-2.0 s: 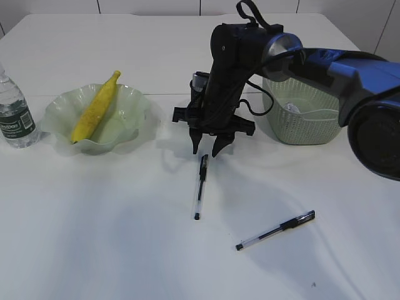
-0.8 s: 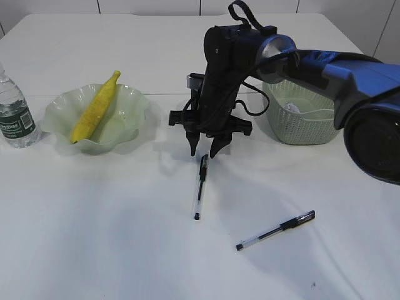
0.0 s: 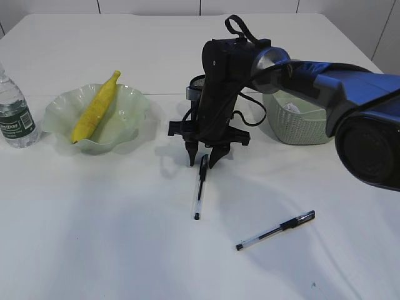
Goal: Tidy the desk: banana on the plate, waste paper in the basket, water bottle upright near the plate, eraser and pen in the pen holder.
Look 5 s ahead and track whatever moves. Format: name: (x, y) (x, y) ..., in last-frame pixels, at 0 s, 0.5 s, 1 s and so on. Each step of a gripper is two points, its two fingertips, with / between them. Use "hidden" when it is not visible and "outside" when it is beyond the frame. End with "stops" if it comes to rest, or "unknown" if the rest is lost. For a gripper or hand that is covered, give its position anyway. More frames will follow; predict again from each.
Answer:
robot's right gripper: (191, 162)/(208, 164) (195, 161)/(212, 163) (202, 160)/(218, 160) (195, 162)/(211, 163) (203, 159)/(219, 159) (194, 162)/(210, 163) (188, 163)/(204, 165) (180, 168)/(196, 168) (180, 168)/(196, 168) (180, 168)/(196, 168) (186, 167)/(202, 165)

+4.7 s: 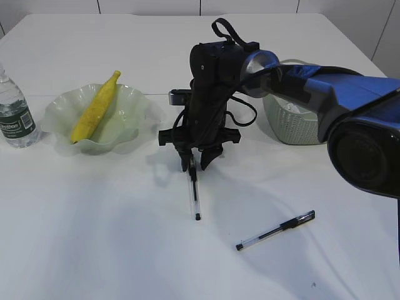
clear pen with black cap: (194, 186) (194, 186) (196, 186) (197, 186) (199, 186) (202, 185) (206, 185) (210, 184) (208, 180) (205, 171) (197, 147)
robot's right gripper: (183, 168)/(199, 166) (187, 167)/(203, 165) (189, 166)/(203, 165) (190, 166)/(203, 164) (192, 165)/(206, 163) (195, 164)/(209, 162) (197, 164)/(206, 162) (200, 163)/(203, 163) (200, 162)/(202, 161) (195, 146)/(198, 146) (189, 123)/(191, 123)

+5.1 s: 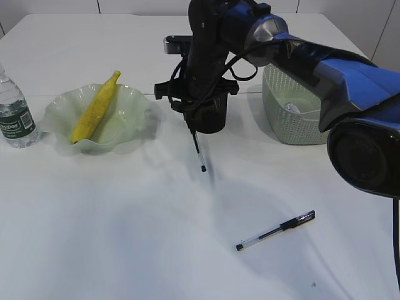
clear pen with black cap: (196, 141) (199, 113) (210, 94) (223, 72) (230, 50) (226, 43) (220, 41) (217, 53) (214, 59) (213, 64) (212, 67)
robot's right gripper: (187, 116)/(189, 116) (190, 81)/(193, 80) (199, 62)/(202, 61) (213, 40)/(215, 39) (226, 13)/(228, 12) outside (216, 6)/(219, 6) (213, 20)/(215, 20) (210, 27)/(212, 27) (208, 34)/(210, 34) (209, 33)/(211, 33)

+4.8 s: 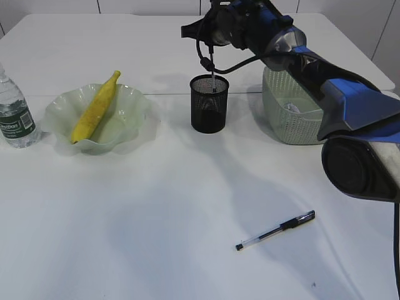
clear pen with black cap: (212, 66) (212, 67) (212, 68) (212, 70) (212, 72) (212, 72) (212, 73) (213, 74) (213, 79) stops
robot's right gripper: (208, 34)/(210, 34) (210, 35)/(212, 34) (208, 36)/(211, 36) (208, 37)/(210, 37) (209, 41)/(211, 40) (208, 42)/(211, 42) (208, 42)/(211, 42) (209, 46)/(212, 46) stops

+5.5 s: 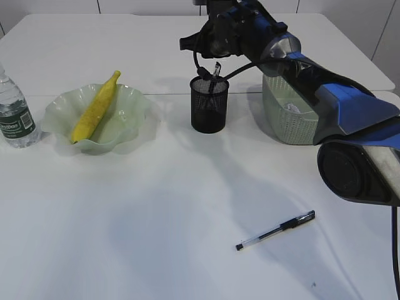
robot's right gripper: (206, 48)/(212, 48) (210, 36)/(217, 35) (239, 10)/(247, 9) (245, 5)/(253, 4) outside outside outside outside outside outside outside

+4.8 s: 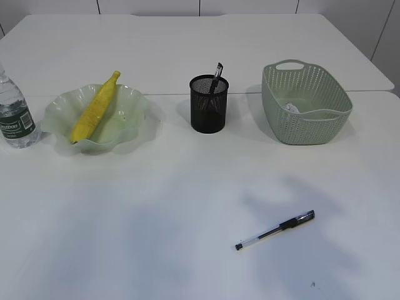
robot's right gripper: outside outside (387, 127)/(399, 133) (366, 157)/(377, 167) (364, 187)/(375, 196) (327, 178)/(336, 186) (333, 207)/(342, 216) (309, 217)/(317, 226) (301, 202)/(309, 211) (299, 204)/(307, 212) (295, 201)/(310, 216)

